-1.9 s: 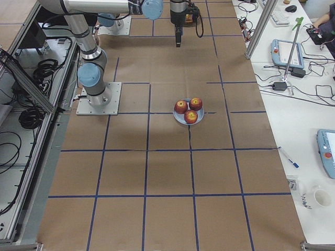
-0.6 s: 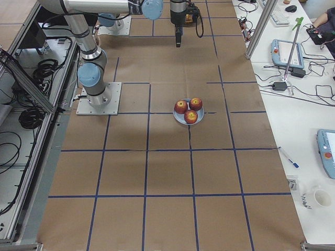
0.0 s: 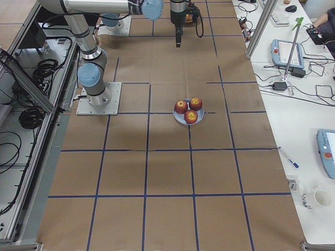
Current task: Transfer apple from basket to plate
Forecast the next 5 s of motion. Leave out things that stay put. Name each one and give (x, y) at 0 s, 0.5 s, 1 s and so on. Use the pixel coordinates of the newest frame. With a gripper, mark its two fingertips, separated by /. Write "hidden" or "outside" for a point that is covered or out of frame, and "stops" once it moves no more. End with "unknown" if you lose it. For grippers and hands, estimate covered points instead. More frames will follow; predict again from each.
red-yellow apple: hidden hidden hidden hidden hidden hidden (188, 23) (186, 41) (184, 54) stops
robot's left gripper: outside outside/(183, 5) (189, 8)/(186, 13) (186, 14)/(183, 19) (185, 17)/(184, 20) (187, 13)/(185, 16) (187, 25)/(186, 29) (185, 47)/(185, 51) (184, 54)/(184, 58) (185, 52)/(184, 59) (185, 26)/(185, 33)

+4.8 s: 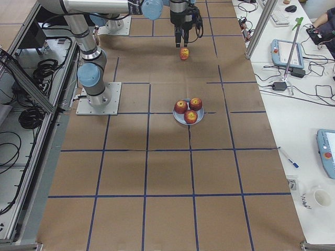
red-yellow apple: (184, 54) (184, 54) (184, 54) (184, 54) (184, 54) (184, 54) (185, 53) (189, 50) (193, 54) (192, 74) (190, 90)
robot's left gripper: (186, 38)/(186, 46) (177, 1)/(177, 9) outside outside stops
robot's right gripper: (178, 37)/(178, 47) (178, 36)/(178, 46) (183, 31)/(183, 41) (184, 33)/(184, 42) (186, 43)/(185, 51) (186, 50)/(185, 57) (185, 53)/(185, 59) (189, 50)/(188, 54) (194, 54)/(193, 59) (192, 82)/(194, 88) (190, 100)/(191, 107)

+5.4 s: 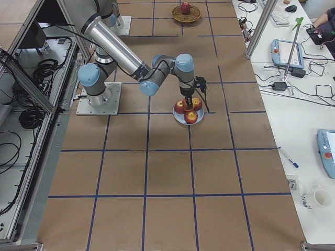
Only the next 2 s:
robot's right gripper: (189, 103)/(190, 110) (189, 100)/(191, 110) (198, 85)/(201, 97) (189, 56)/(191, 67) (179, 42)/(179, 52)

